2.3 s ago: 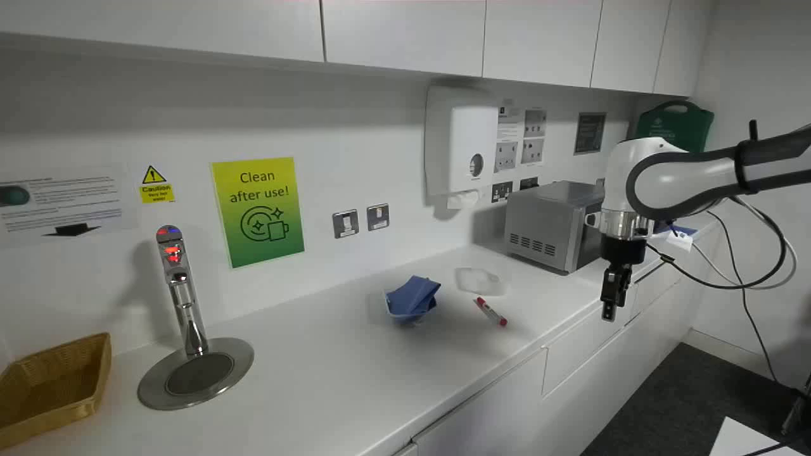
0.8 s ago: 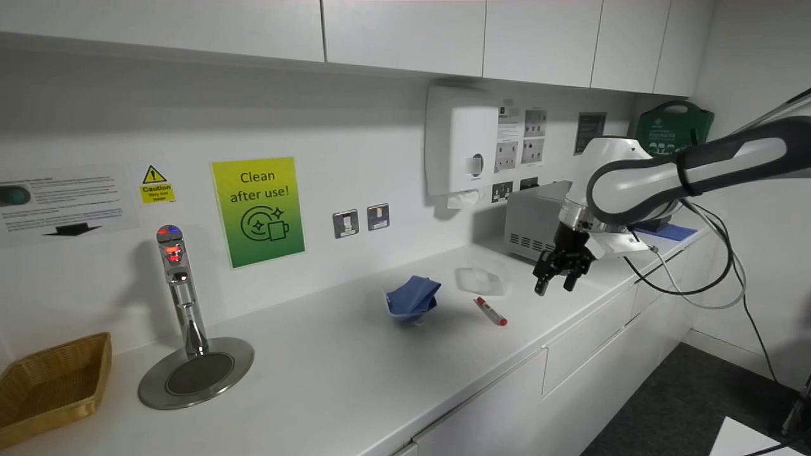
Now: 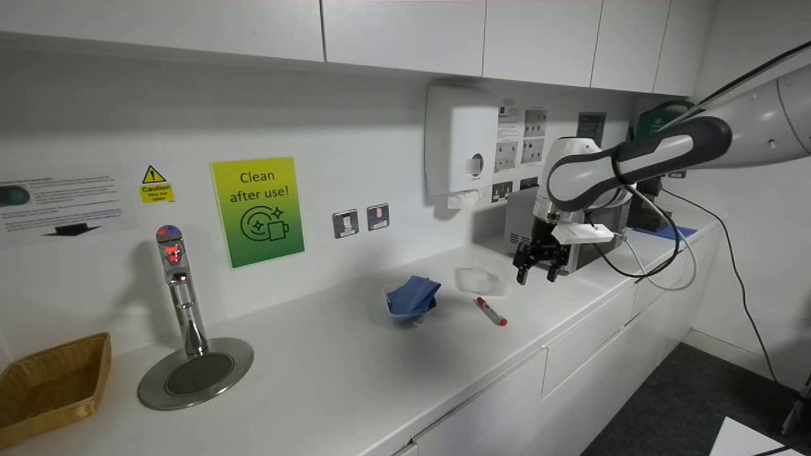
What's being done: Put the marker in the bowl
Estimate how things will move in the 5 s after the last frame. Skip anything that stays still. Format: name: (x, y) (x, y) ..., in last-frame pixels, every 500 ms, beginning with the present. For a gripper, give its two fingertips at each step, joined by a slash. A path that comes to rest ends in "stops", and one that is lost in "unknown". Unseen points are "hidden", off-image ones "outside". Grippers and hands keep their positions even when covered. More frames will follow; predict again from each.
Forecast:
gripper: (549, 280)/(521, 284) (542, 276)/(513, 279) (537, 281)/(508, 283) (537, 282)/(509, 285) (521, 282)/(493, 285) (503, 294)/(476, 299) (503, 300)/(476, 307) (504, 300)/(477, 307) (507, 300)/(480, 306) (507, 303)/(480, 309) (502, 310)/(487, 314)

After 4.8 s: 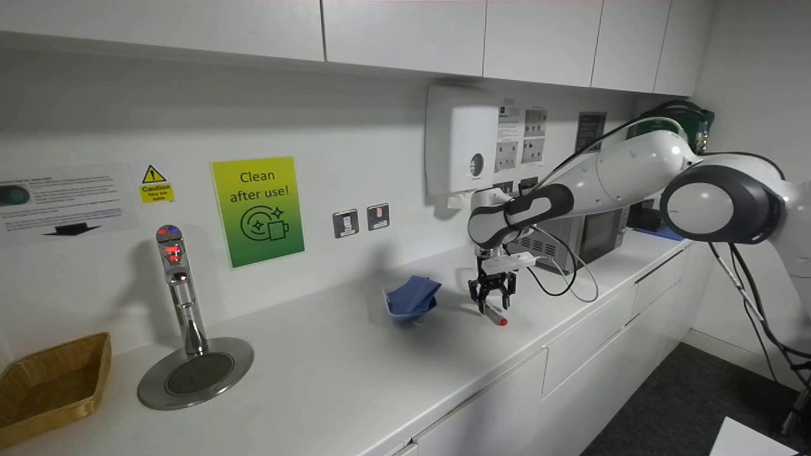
red-capped marker: (490, 312) (494, 310) (493, 296) (491, 282) (491, 271) (492, 262) (493, 253) (490, 261) (489, 269) (489, 276) (489, 284)
gripper: (505, 308)/(484, 313) (498, 312)/(492, 313) (497, 304)/(491, 306) (493, 285)/(487, 286) (497, 262)/(491, 263) (501, 252)/(495, 252) (495, 257)/(489, 257) (492, 263)/(486, 263) (493, 274)/(488, 274) (493, 280)/(487, 280) (497, 279)/(481, 278)

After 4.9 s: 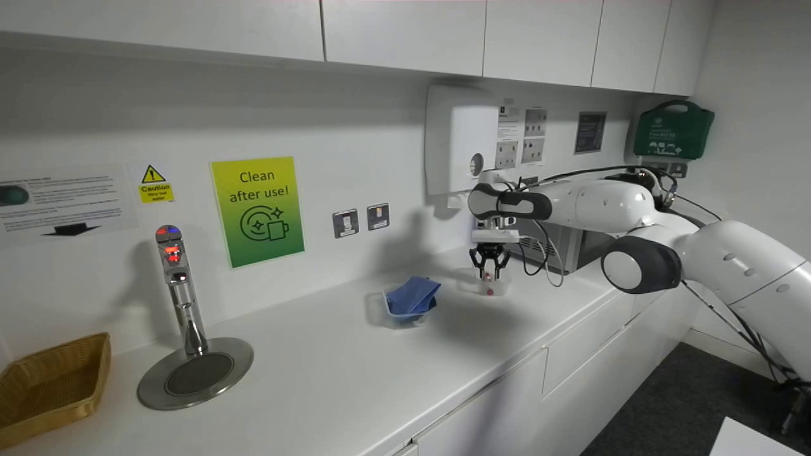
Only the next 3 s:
gripper: (495, 280)/(484, 279) (495, 270)/(469, 270) (476, 264)/(449, 267) (472, 272)/(446, 277) (487, 277)/(461, 286) (508, 286)/(483, 297) (515, 290)/(490, 302)

